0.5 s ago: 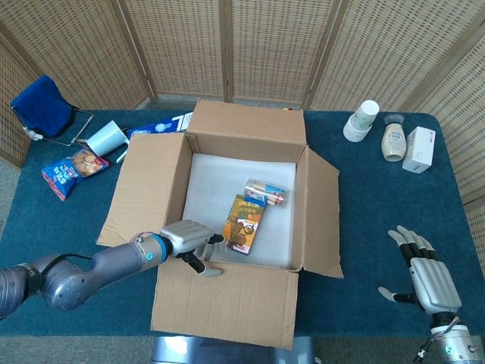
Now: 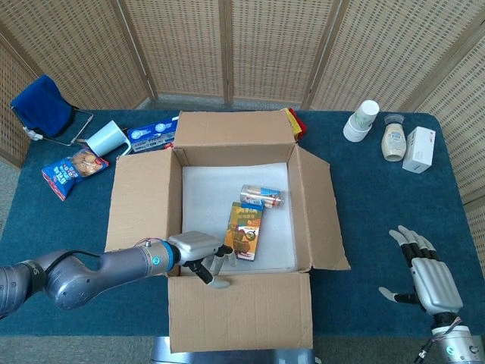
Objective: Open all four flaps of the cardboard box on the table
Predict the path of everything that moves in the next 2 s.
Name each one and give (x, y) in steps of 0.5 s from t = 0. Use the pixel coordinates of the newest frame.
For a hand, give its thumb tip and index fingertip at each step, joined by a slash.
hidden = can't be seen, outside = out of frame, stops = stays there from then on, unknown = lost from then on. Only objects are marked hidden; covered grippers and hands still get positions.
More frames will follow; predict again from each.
left robot hand: (229, 284)/(234, 264) (224, 263)/(230, 237) (171, 224)/(177, 188) (95, 257)/(99, 220) (50, 277)/(52, 240)
right robot hand: (380, 289)/(390, 231) (380, 289)/(390, 231) (379, 288)/(390, 231) (391, 280)/(410, 224) (398, 275)/(423, 219)

